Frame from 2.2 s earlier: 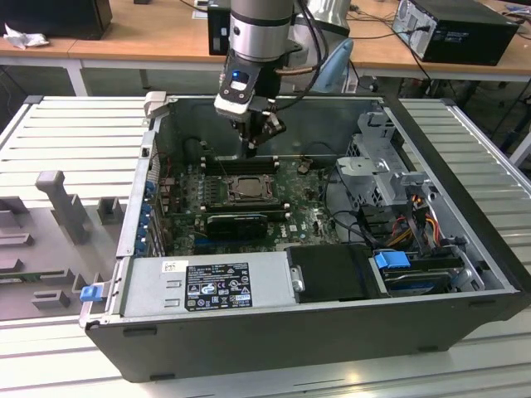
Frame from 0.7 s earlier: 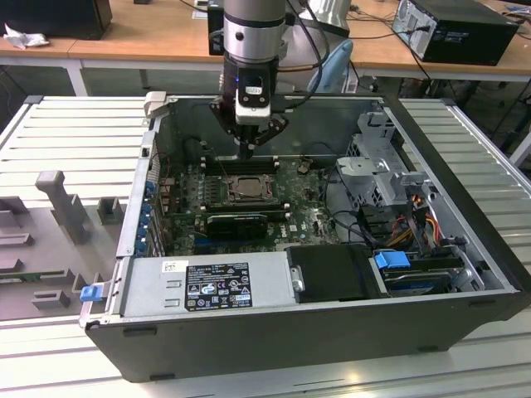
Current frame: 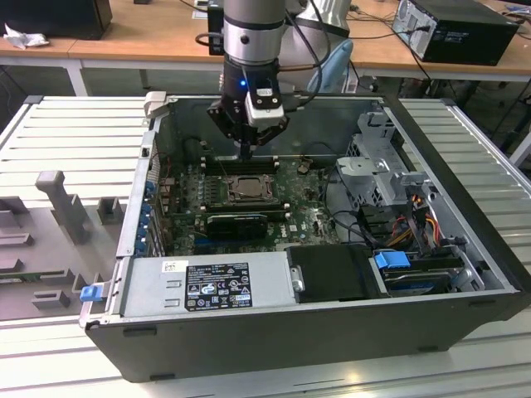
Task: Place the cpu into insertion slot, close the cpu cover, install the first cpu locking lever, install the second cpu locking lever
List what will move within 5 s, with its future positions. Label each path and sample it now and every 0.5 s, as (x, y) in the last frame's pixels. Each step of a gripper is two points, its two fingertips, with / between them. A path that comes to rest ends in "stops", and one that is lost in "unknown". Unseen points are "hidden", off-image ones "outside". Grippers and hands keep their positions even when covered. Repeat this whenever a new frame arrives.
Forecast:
gripper: (246, 161)/(246, 161) (243, 161)/(243, 161) (243, 161)/(242, 161) (240, 162)/(239, 162) (231, 162)/(231, 162) (224, 163)/(224, 163) (214, 163)/(214, 163) (208, 163)/(208, 163) (207, 161)/(207, 161) stops

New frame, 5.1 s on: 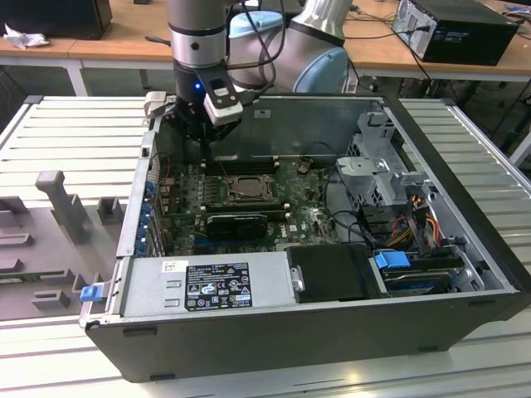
metal cpu locking lever: (222, 166) (224, 165) (230, 166) (244, 168) (244, 168) (244, 168) (244, 169) (245, 171) stops
gripper: (207, 157)/(206, 157) (211, 157)/(211, 157) (223, 158)/(223, 158) (241, 155)/(241, 155) (243, 158)/(243, 158) (245, 162)/(244, 162) (249, 163)/(249, 163) (253, 166)/(253, 166) (255, 168)/(255, 168) stops

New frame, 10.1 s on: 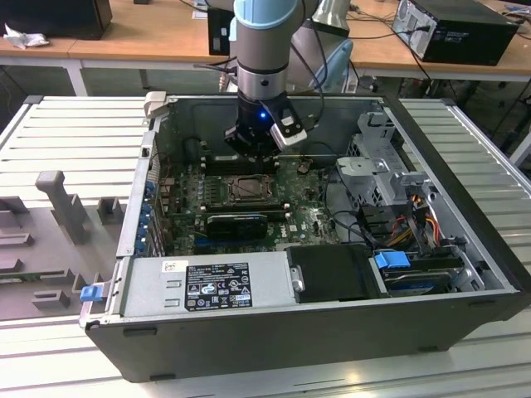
gripper: (259, 170)/(259, 170) (259, 169)/(259, 169) (259, 169)/(259, 169) (259, 170)/(259, 170) (259, 172)/(259, 172) (260, 172)/(260, 172) (260, 168)/(260, 168) (261, 165)/(260, 165) stops

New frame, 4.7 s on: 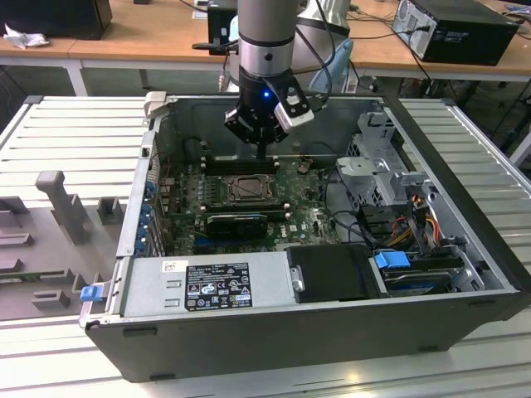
gripper: (261, 159)/(261, 159) (262, 162)/(261, 162) (262, 164)/(262, 164) (262, 167)/(261, 167) (262, 172)/(262, 172) (262, 175)/(262, 175) (263, 177)/(262, 177) (263, 179)/(262, 179) (260, 184)/(260, 184) (255, 189)/(254, 189) (250, 194)/(250, 194)

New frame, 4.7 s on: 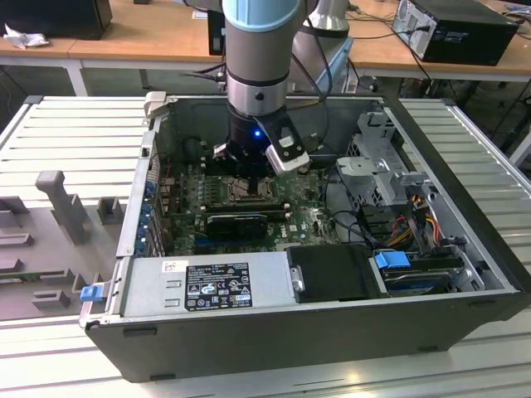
gripper: (253, 192)/(252, 192) (247, 195)/(246, 195) (241, 199)/(241, 199) (238, 203)/(238, 203) (236, 202)/(235, 202) (230, 201)/(230, 202) stops

